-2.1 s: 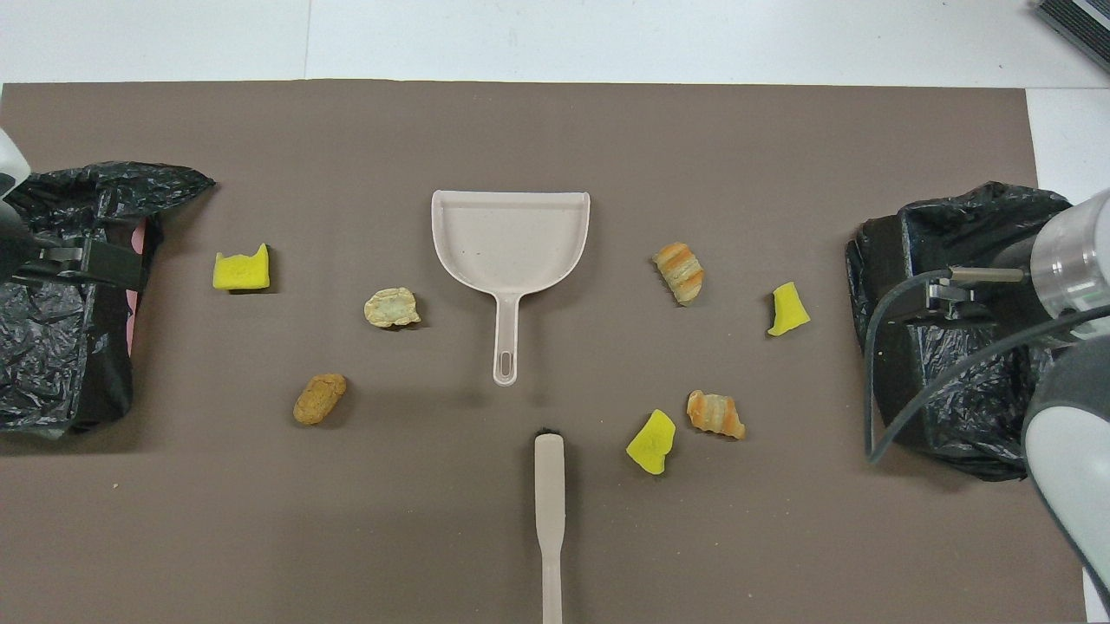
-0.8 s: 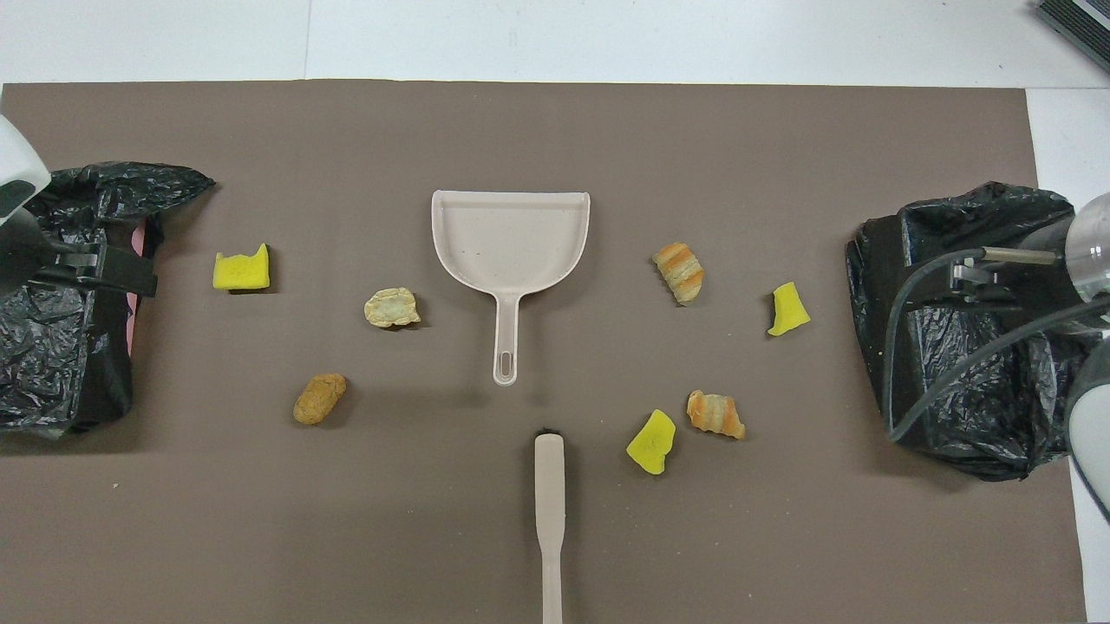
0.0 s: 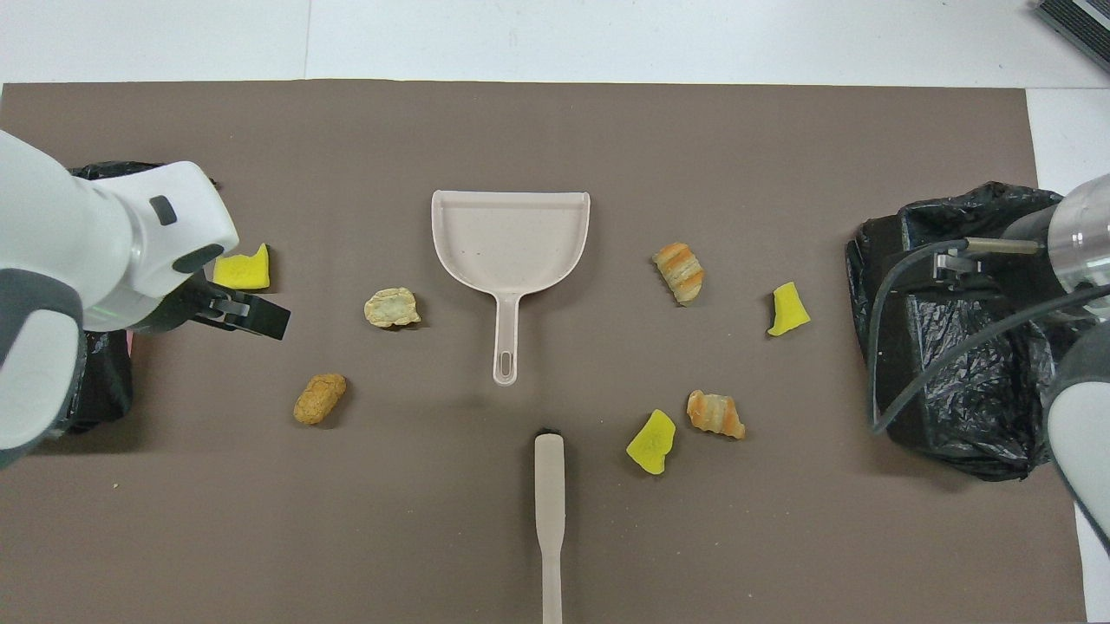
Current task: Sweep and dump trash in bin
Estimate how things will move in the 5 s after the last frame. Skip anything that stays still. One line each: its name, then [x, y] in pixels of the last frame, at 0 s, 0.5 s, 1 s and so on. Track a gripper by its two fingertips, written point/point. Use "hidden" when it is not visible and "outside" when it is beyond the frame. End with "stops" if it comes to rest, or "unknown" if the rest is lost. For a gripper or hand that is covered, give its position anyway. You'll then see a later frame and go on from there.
beige dustpan: [510, 260] [510, 260] [510, 260] [510, 260] [510, 260] [510, 260] [510, 260] [508, 262] [508, 262] [529, 243] [534, 227]
beige hand brush: [550, 529] [550, 529] [550, 529] [550, 529] [550, 529] [550, 529] [541, 529] [531, 529] [527, 529] [520, 525] [462, 459]
robot's left gripper: [323, 358]/[238, 335] [416, 438]/[340, 405] [512, 532]/[443, 499] [572, 583]/[506, 560] [594, 597]/[533, 584] [580, 587]/[539, 578] [541, 556]/[522, 555] [532, 558]/[513, 557] [528, 557]/[509, 556] [518, 562]/[499, 559] [468, 498]/[448, 496]
robot's right gripper: [952, 279]/[855, 273] [842, 239]/[752, 232] [691, 238]/[611, 226] [605, 263]/[530, 258] [545, 282]/[476, 282] [544, 309]/[478, 314] [541, 333]/[489, 339] [528, 339]/[506, 342] [533, 335]/[511, 339] [596, 296]/[574, 304] [608, 285]/[592, 301]

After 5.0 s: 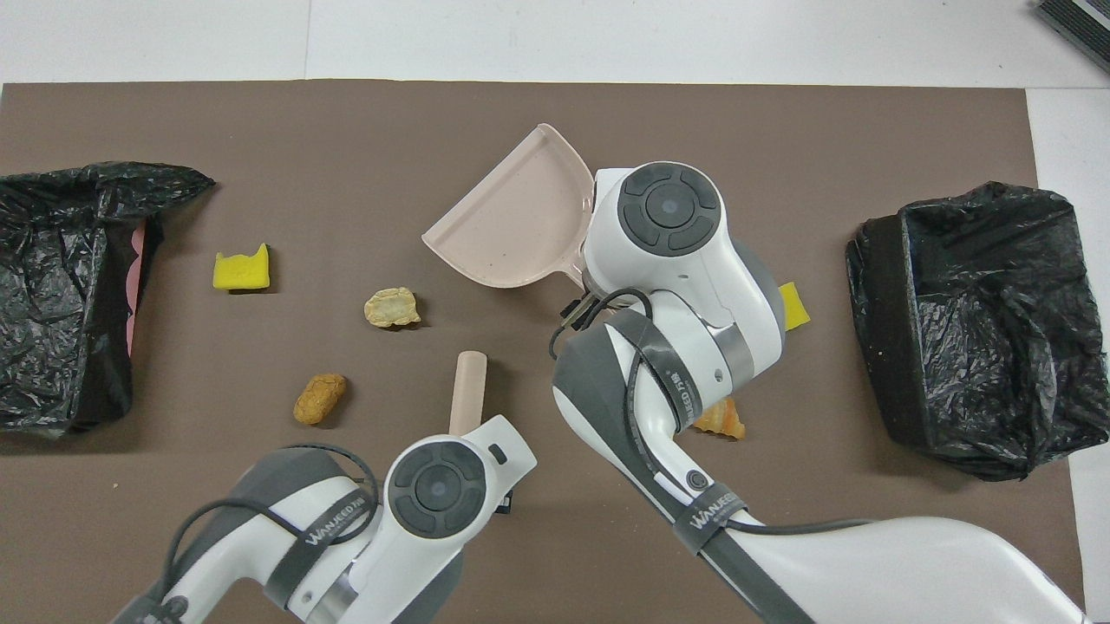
beige dustpan: [534, 227] [536, 250] [537, 260] [535, 277] [529, 281] [531, 282] [531, 283] [527, 283] [527, 283] [527, 291] [524, 307]
beige hand brush: [461, 458] [399, 407] [341, 372] [226, 316] [211, 310] [293, 322] [380, 348] [474, 374] [437, 376] [362, 408] [322, 450]
notched yellow sponge piece: [243, 269] [243, 269] [243, 269] [243, 269] [271, 268] [337, 266] [417, 280] [524, 286] [527, 281] [527, 287] [525, 300]
pale bread piece: [392, 309] [392, 309] [392, 309] [392, 309] [392, 309] [392, 309] [430, 320] [521, 328] [525, 326] [527, 333] [529, 347]
robot's left gripper: [467, 497]/[447, 495] [405, 438]/[385, 437] [311, 373]/[291, 376] [194, 344]/[173, 344] [202, 353]/[183, 353] [320, 355]/[301, 357] [426, 385]/[408, 389] [501, 402]/[483, 404] [412, 412]/[393, 416] [353, 448]/[334, 459] [353, 472]/[336, 483]
robot's right gripper: [608, 285]/[592, 301] [635, 267]/[629, 288] [635, 266]/[633, 287] [619, 272]/[618, 293] [620, 272]/[619, 293] [621, 275]/[619, 296] [620, 275]/[619, 296] [618, 276]/[617, 297] [618, 276]/[616, 297] [617, 276]/[617, 297] [611, 284]/[613, 305]

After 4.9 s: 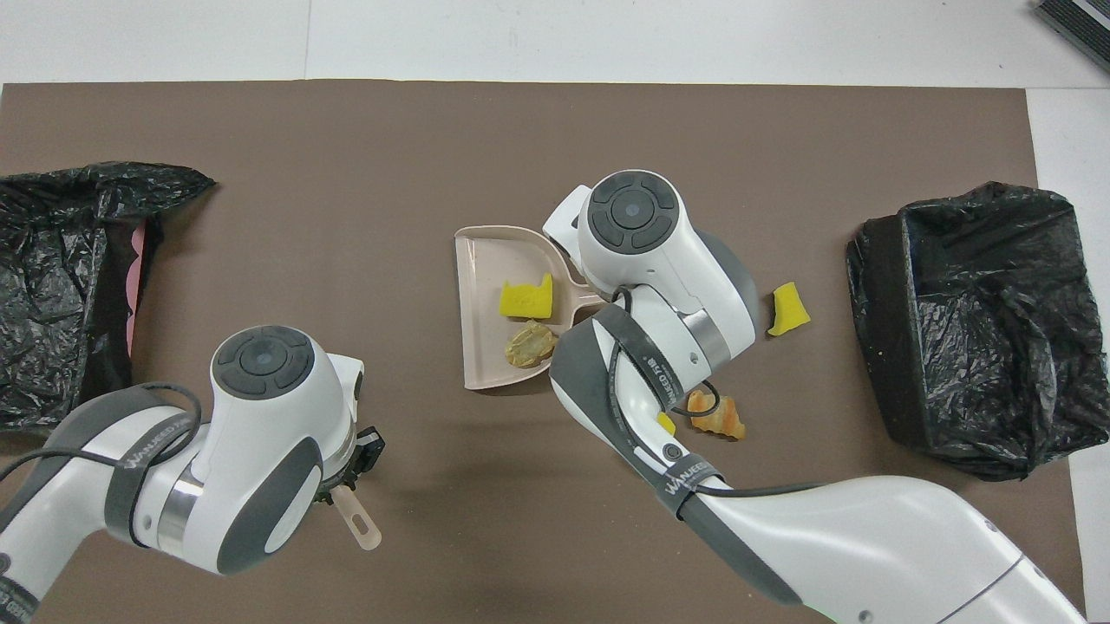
beige dustpan: [525, 305] [519, 312] [520, 312] [524, 309] [525, 315] [525, 315] [525, 314] [587, 261] [809, 258] [1005, 308] [1050, 336]
beige hand brush: [317, 456] [335, 433] [375, 375] [347, 390] [402, 393] [463, 402] [446, 380] [437, 397] [501, 481] [525, 518] [533, 521]
notched yellow sponge piece: [527, 298] [519, 307] [522, 307] [526, 303] [530, 310] [536, 309] [541, 305] [610, 262] [829, 255] [1027, 297] [1076, 319]
pale bread piece: [531, 345] [524, 354] [527, 354] [529, 350] [529, 357] [527, 357] [524, 352] [584, 306] [804, 305] [1004, 353] [1060, 377]
brown nugget: hidden hidden [394, 340] [393, 343] [430, 327] [490, 321] [501, 312] [565, 259] [778, 258] [971, 308] [1020, 334]
robot's left gripper: [348, 480]/[330, 492] [388, 436]/[371, 446] [407, 393]/[389, 402] [363, 421]/[345, 428] [441, 424]/[423, 428] [492, 429]/[474, 430] [443, 404]/[424, 407] [474, 457]/[455, 459] [544, 548]/[525, 550] [546, 556]/[523, 558] [545, 494]/[479, 511]
robot's right gripper: [616, 281]/[618, 302] [607, 286]/[610, 308] [611, 285]/[614, 306] [614, 282]/[616, 303] [619, 298]/[620, 319] [615, 302]/[615, 323] [628, 290]/[627, 311] [747, 256]/[745, 279] [991, 250]/[992, 275] outside outside

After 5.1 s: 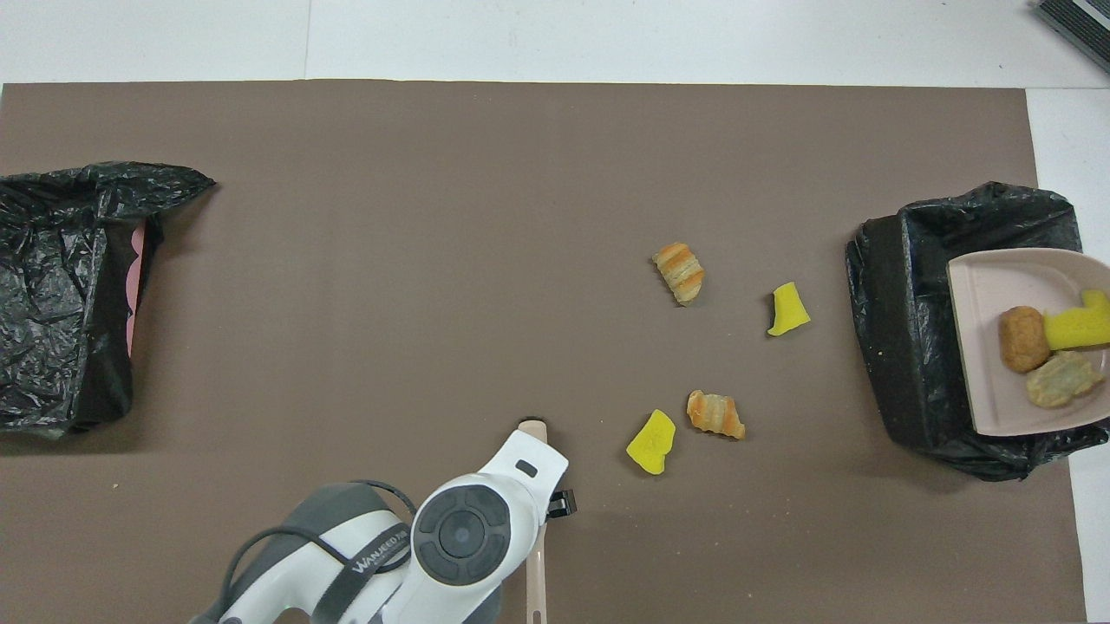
beige dustpan: [1053, 340] [1053, 343] [1084, 336] [1089, 304] [1081, 293] [926, 259] [721, 222] [605, 207] [535, 233] [516, 236] [516, 232]
notched yellow sponge piece: [1079, 322] [1079, 326] [1023, 341] [1004, 337] [1002, 336] hidden [1002, 336] stops
pale bread piece: [1065, 380] [1063, 383] [969, 377] [956, 376] [956, 376] hidden [956, 376] stops
brown nugget: [1023, 338] [1023, 341] [949, 332] [938, 331] [938, 331] hidden [938, 331] stops
robot's left gripper: [535, 477]/[470, 495] [455, 394]/[388, 411] [368, 311]/[298, 320] [256, 291]/[179, 290] [192, 287]/[105, 284] [155, 279]/[61, 278] [155, 288]/[59, 285] [158, 305]/[63, 302] [169, 325]/[75, 322] [164, 306]/[71, 304] [164, 293]/[72, 292]
robot's right gripper: outside outside outside outside outside [968, 302]/[945, 325] [763, 292]/[735, 300] [604, 282]/[579, 283] [513, 314]/[491, 313] [529, 299]/[507, 299] [529, 299]/[507, 300]

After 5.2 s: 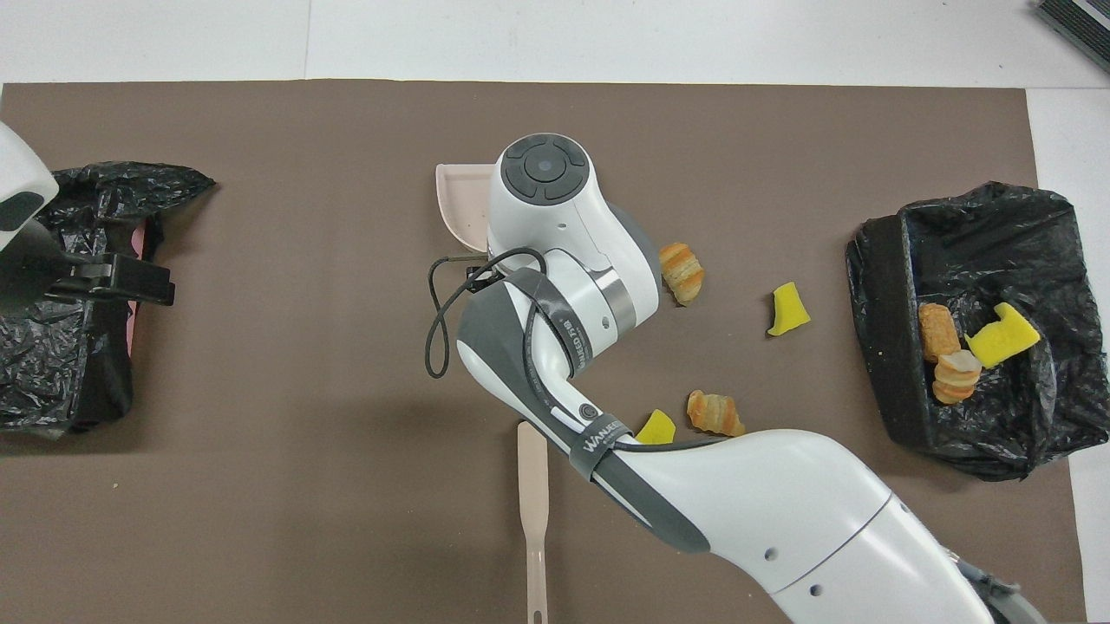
beige dustpan: [515, 232] [515, 232] [515, 232] [515, 232] [515, 232] [515, 232] [515, 232] [515, 232] [518, 232] [504, 230] [479, 232]
beige hand brush: [534, 520] [534, 520] [534, 520] [534, 520] [534, 520] [534, 520] [534, 520] [568, 516] [646, 503] [713, 498] [731, 497]
robot's left gripper: [165, 293]/[72, 292] [162, 294]/[69, 293] [163, 294]/[70, 293] [271, 293]/[183, 277] [419, 292]/[341, 272] [510, 296]/[442, 282] [552, 308]/[488, 298] [555, 308]/[496, 302] [531, 303]/[509, 302] [493, 296]/[470, 294] [446, 309]/[424, 300]
robot's right gripper: [530, 299]/[505, 299] [563, 289]/[497, 289] [616, 379]/[533, 386] [621, 518]/[546, 527] [594, 583]/[523, 591] [569, 581]/[504, 587] [549, 595]/[513, 595] [549, 593]/[530, 592] [659, 573]/[638, 568] [716, 566]/[697, 555] [706, 554]/[688, 545]

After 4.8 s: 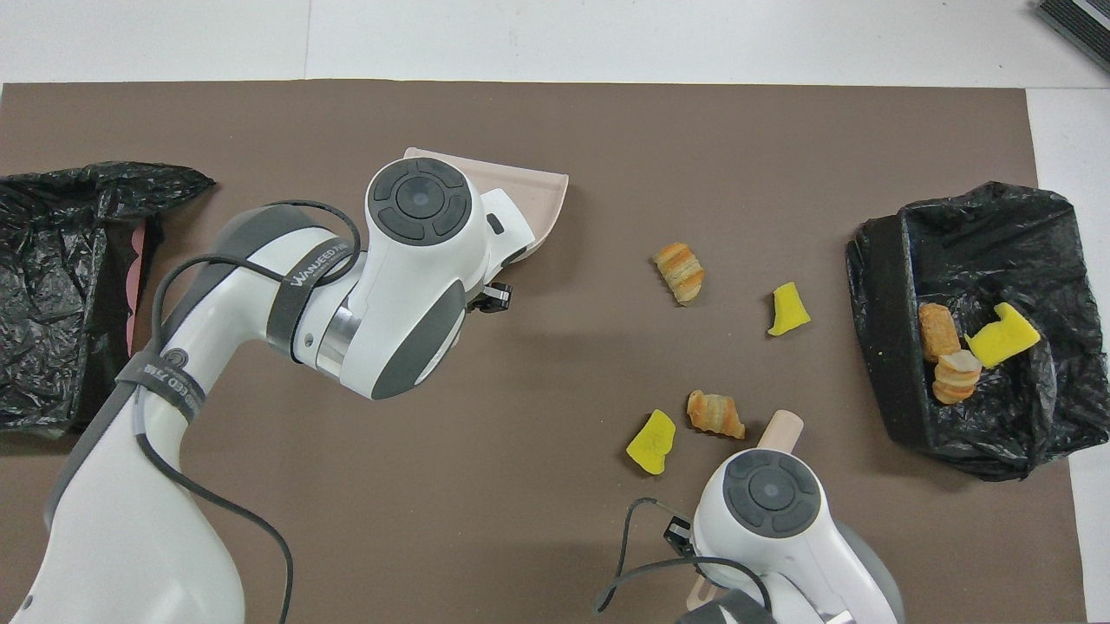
beige dustpan: [479, 229] [479, 236] [473, 271] [482, 305] [501, 340] [510, 348] [525, 360] [522, 350] [519, 348] stops
beige hand brush: [742, 510] [715, 478] [676, 420] [666, 457] [649, 497] [630, 480] [587, 437] [650, 392] [791, 346] [822, 359] [808, 354]
yellow sponge wedge: [652, 442] [652, 442] [652, 442] [652, 442] [652, 442] [619, 430] [540, 402] [545, 394] [545, 390] [550, 381] [550, 381]
striped croissant piece: [715, 414] [694, 402] [673, 392] [673, 392] [673, 392] [654, 373] [609, 328] [604, 322] stops
small yellow sponge piece: [789, 310] [789, 310] [789, 310] [789, 310] [789, 310] [789, 310] [789, 310] [789, 310] [789, 310] [780, 310] [767, 310]
robot's left gripper: [458, 304]/[435, 298] [416, 307]/[400, 291] [370, 302]/[366, 281] [375, 319]/[378, 297] [417, 357]/[421, 335] [427, 361]/[430, 339] [422, 356]/[425, 335] [421, 361]/[420, 339] [422, 365]/[419, 343] [422, 375]/[417, 354] [423, 385]/[417, 364]
robot's right gripper: [718, 572]/[700, 561] [686, 511]/[668, 504] [678, 492]/[658, 485] [632, 548]/[615, 536] [608, 532]/[591, 522] [579, 520]/[560, 517] [611, 512]/[592, 515] [732, 424]/[712, 426] [811, 411]/[791, 408] [847, 422]/[826, 421] [783, 406]/[764, 409]

